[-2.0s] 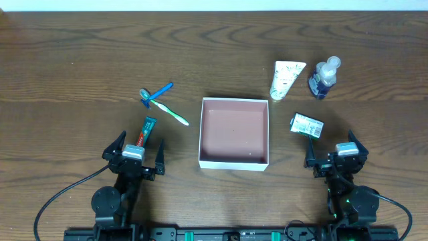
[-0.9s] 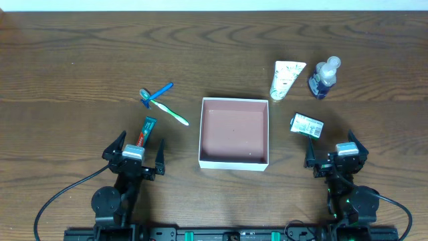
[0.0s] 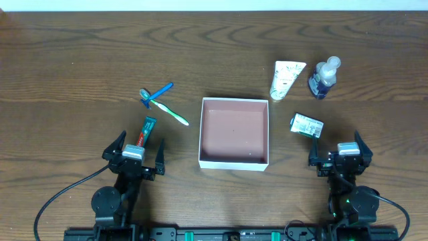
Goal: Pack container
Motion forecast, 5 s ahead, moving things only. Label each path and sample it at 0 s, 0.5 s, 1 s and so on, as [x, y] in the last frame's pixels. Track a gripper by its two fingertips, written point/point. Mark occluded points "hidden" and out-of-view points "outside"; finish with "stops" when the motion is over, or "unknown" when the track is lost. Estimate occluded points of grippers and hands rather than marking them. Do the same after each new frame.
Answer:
white lotion tube: [286, 80] [286, 80] [286, 80] [286, 80] [286, 80] [286, 80] [284, 79] [290, 75] [312, 68] [248, 84] [216, 103]
robot's right gripper: [314, 135]/[353, 132] [305, 137]/[340, 131] [291, 134]/[324, 114] [285, 55]/[312, 41] [289, 72]/[313, 61] [289, 73]/[306, 64] [282, 64]/[286, 61] [291, 64]/[291, 64] [322, 51]/[322, 51] [254, 67]/[254, 67] [213, 84]/[213, 84]

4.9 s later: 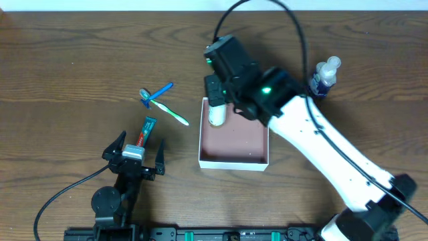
white lotion tube: [217, 103] [212, 104] [210, 106] [209, 107] stops
blue pump soap bottle: [324, 78] [324, 78] [324, 78] [324, 78] [324, 78] [324, 78] [324, 78] [324, 78] [324, 83] [324, 90] [313, 91]
robot's right gripper: [218, 83]/[218, 83] [210, 86]/[210, 86] [207, 88]/[207, 88] [209, 89]/[209, 89] [192, 82]/[220, 84] [281, 44]/[316, 52] [337, 59]/[368, 69] [327, 58]/[353, 66] [328, 64]/[340, 69] [332, 68]/[336, 69] [323, 56]/[328, 57]

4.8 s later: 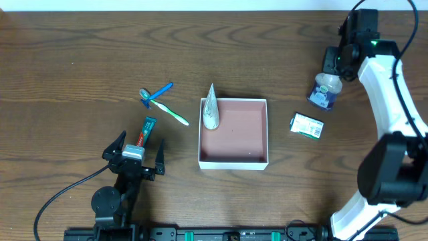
blue pump soap bottle: [326, 89] [286, 96] [248, 103] [242, 106] [236, 109] stops
robot's right gripper: [331, 65]/[336, 66] [277, 61]/[282, 59] [245, 81]/[250, 79] [231, 95]/[236, 92] [230, 99]/[235, 97] [230, 99]/[234, 97] [221, 97]/[239, 89] [229, 83]/[250, 73] [304, 99]/[328, 103] [282, 102]/[312, 102] [290, 114]/[319, 104]

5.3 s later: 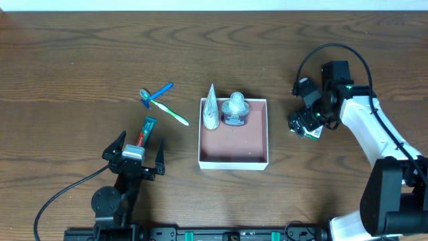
green and white soap packet: [307, 126] [307, 126] [306, 125] [308, 123] [303, 127] [302, 129] [305, 128] [308, 125] [297, 123] [282, 112] [276, 102]
robot's right gripper: [291, 125]/[317, 111] [291, 138]/[314, 122] [294, 138]/[316, 121] [299, 128]/[321, 117] [294, 127]/[308, 124] [289, 127]/[309, 121] [299, 129]/[315, 123] [302, 125]/[313, 122] [291, 123]/[301, 123] [274, 111]/[282, 112] [277, 95]/[285, 96]

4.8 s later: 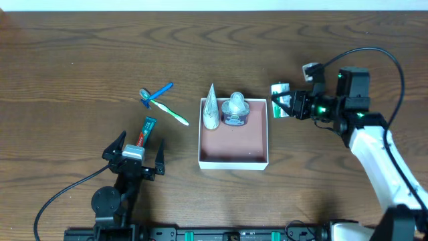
green and white soap packet: [281, 100] [266, 106] [266, 107] [261, 113] [256, 119] [239, 138] stops
robot's left gripper: [130, 127]/[166, 138] [130, 127]/[166, 138] [130, 127]/[166, 138] [130, 127]/[166, 138] [130, 127]/[166, 138] [130, 127]/[166, 138] [130, 127]/[166, 138] [130, 127]/[166, 138] [133, 137]/[166, 141] [135, 125]/[165, 123] [128, 124]/[159, 126]
robot's right gripper: [275, 98]/[283, 98] [261, 102]/[271, 104] [258, 101]/[269, 103] [252, 104]/[263, 106] [246, 102]/[266, 106] [241, 100]/[266, 104] [288, 90]/[316, 101] [336, 98]/[366, 118] stops

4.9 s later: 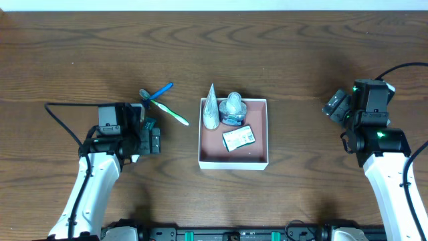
teal toothpaste tube: [143, 138] [143, 138] [143, 138] [146, 140] [148, 143] [152, 129] [179, 130] [202, 127] [222, 127] [235, 138] [229, 159]
robot's left gripper: [133, 129]/[163, 131] [125, 122]/[156, 124] [128, 126]/[159, 128] [137, 133]/[158, 134] [148, 136]/[153, 136] [154, 122]/[157, 122] [179, 127]/[182, 128] [194, 129]/[197, 131] [229, 127]/[231, 131] [239, 121]/[245, 137] [233, 113]/[248, 142]

